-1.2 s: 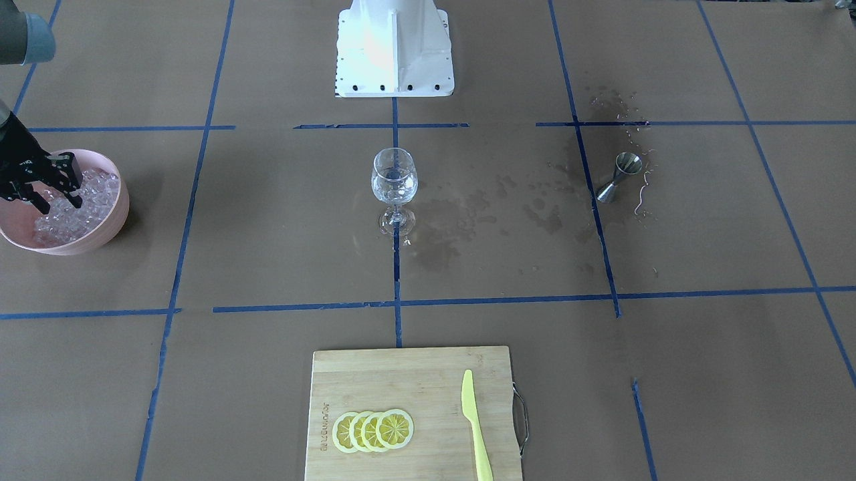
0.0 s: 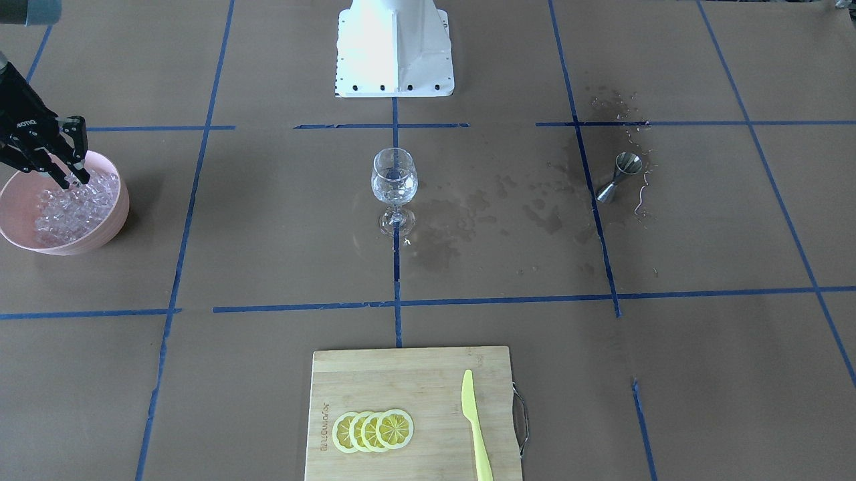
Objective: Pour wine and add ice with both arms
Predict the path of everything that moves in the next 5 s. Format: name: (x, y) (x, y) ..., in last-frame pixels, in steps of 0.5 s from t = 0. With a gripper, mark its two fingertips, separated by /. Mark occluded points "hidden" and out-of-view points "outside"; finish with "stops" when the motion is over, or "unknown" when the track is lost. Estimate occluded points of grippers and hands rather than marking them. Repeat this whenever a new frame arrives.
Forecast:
clear ice cube: (75, 180) (164, 166) (253, 151) (313, 146) (347, 148) (382, 151) (398, 158) (397, 169) (395, 180) stops
robot's right gripper: (90, 189)/(74, 194) (142, 188)/(126, 193) (265, 167)/(248, 171) (337, 146)/(321, 150) (394, 152)/(377, 155) (410, 160)/(394, 162) (411, 160)/(389, 162) (413, 159)/(381, 162) (404, 167)/(346, 173) (297, 200)/(234, 211) (119, 223)/(48, 243)

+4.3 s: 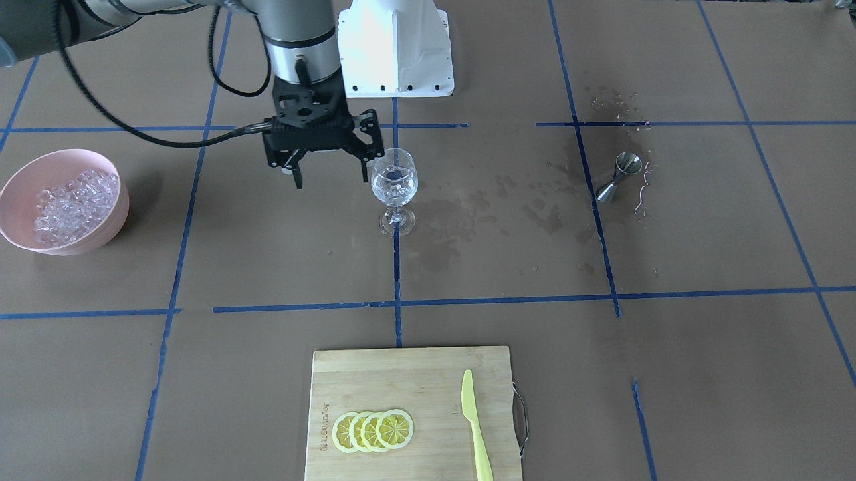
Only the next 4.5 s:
robot's right gripper: (361, 185)/(301, 192) (212, 216)/(145, 232) (25, 213)/outside outside outside stops

